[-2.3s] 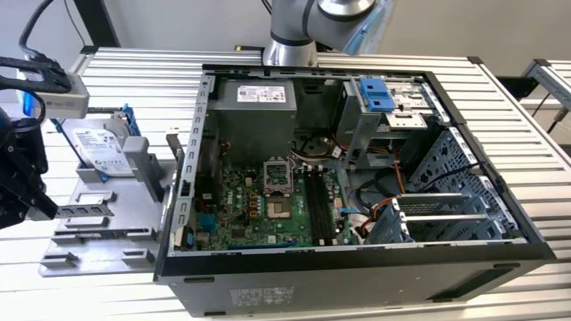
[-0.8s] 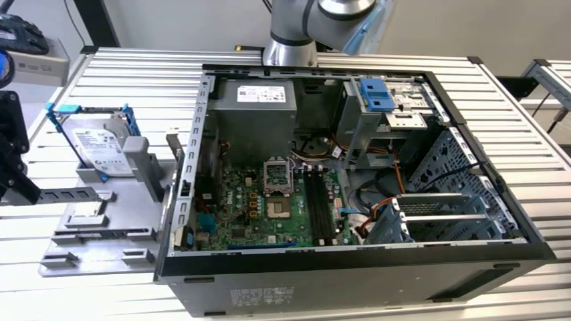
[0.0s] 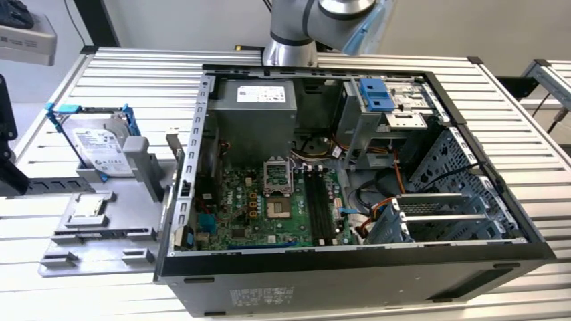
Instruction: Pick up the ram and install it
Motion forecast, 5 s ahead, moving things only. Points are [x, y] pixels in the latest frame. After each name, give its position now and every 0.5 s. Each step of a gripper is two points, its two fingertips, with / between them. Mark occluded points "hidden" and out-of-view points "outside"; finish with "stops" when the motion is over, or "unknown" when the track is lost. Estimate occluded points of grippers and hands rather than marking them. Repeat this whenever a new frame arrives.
RAM stick: [29, 186] [28, 185] [30, 185] [42, 185] [61, 184] [83, 183] [105, 183] [128, 182] [147, 181] [169, 181] [192, 180]
gripper: [11, 192]/[11, 192] [11, 192]/[11, 192] [11, 191]/[11, 191] [24, 191]/[24, 191] [47, 190]/[47, 190] [71, 189]/[71, 189] [94, 188]/[94, 188] [121, 187]/[121, 187] [147, 186]/[147, 186] [170, 185]/[170, 185] [194, 184]/[194, 184]

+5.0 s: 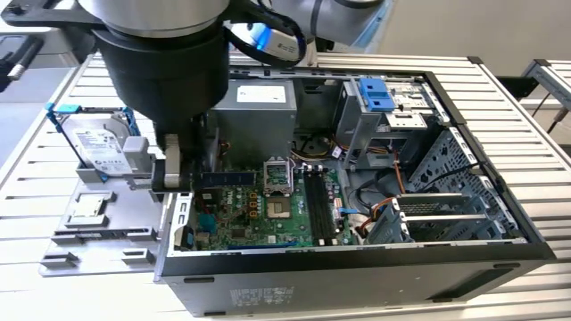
RAM stick: [192, 180] [216, 179] [240, 179] [257, 178] [264, 178] [272, 178] [273, 177] [275, 177] [279, 177] [299, 177] [321, 175]
gripper: [194, 184]/[194, 184] [218, 184]/[218, 184] [241, 183]/[241, 183] [266, 182]/[266, 182] [274, 182]/[274, 182] [274, 181]/[274, 181] [274, 181]/[274, 181] [273, 181]/[273, 181] [280, 181]/[280, 181] [300, 181]/[300, 181] [321, 180]/[321, 180]

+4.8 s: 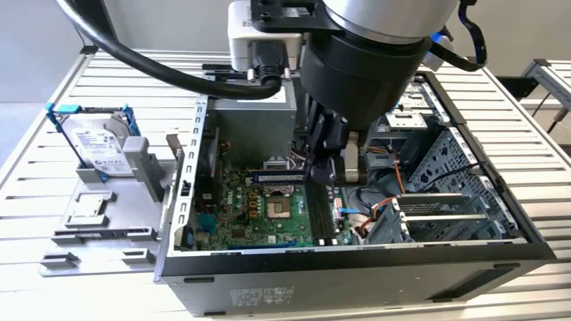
RAM stick: [313, 177] [332, 172] [345, 164] [349, 152] [348, 147] [348, 143] [347, 140] [346, 138] [344, 133] [344, 127] [344, 124]
gripper: [313, 180]/[313, 180] [333, 178]/[333, 178] [341, 167]/[341, 167] [345, 156]/[345, 156] [345, 149]/[345, 149] [344, 145]/[344, 145] [344, 143]/[344, 143] [344, 142]/[344, 142] [344, 136]/[344, 136] [344, 128]/[344, 128] [344, 127]/[344, 127]

